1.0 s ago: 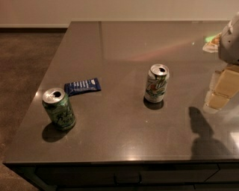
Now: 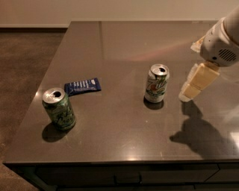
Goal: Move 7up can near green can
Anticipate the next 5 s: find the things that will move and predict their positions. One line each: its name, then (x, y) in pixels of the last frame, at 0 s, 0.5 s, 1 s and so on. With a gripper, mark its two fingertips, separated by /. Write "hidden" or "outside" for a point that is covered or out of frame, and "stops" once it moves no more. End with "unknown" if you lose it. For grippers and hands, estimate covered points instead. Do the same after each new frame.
white and green 7up can: (156, 84) (156, 84) (156, 84) (156, 84) (156, 84) (155, 83) (152, 82) (134, 85) (115, 91) (103, 99) (94, 105)
robot gripper: (183, 98)/(192, 47) (171, 96)/(183, 49) (159, 94)/(175, 51) (153, 96)/(167, 56) (148, 94)/(159, 61) (145, 87)/(151, 69) (142, 85)/(148, 68) (124, 89)/(129, 69) (106, 97)/(110, 75) (94, 106)/(97, 82) (85, 113)/(88, 87)

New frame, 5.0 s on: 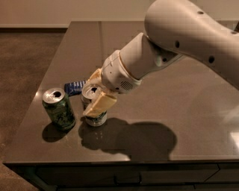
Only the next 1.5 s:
white and green 7up can: (94, 105) (91, 107) (90, 107) (89, 106)
robot gripper: (85, 113)/(88, 87) (81, 116)/(84, 88) (83, 122)/(82, 83) (87, 131)/(81, 75)

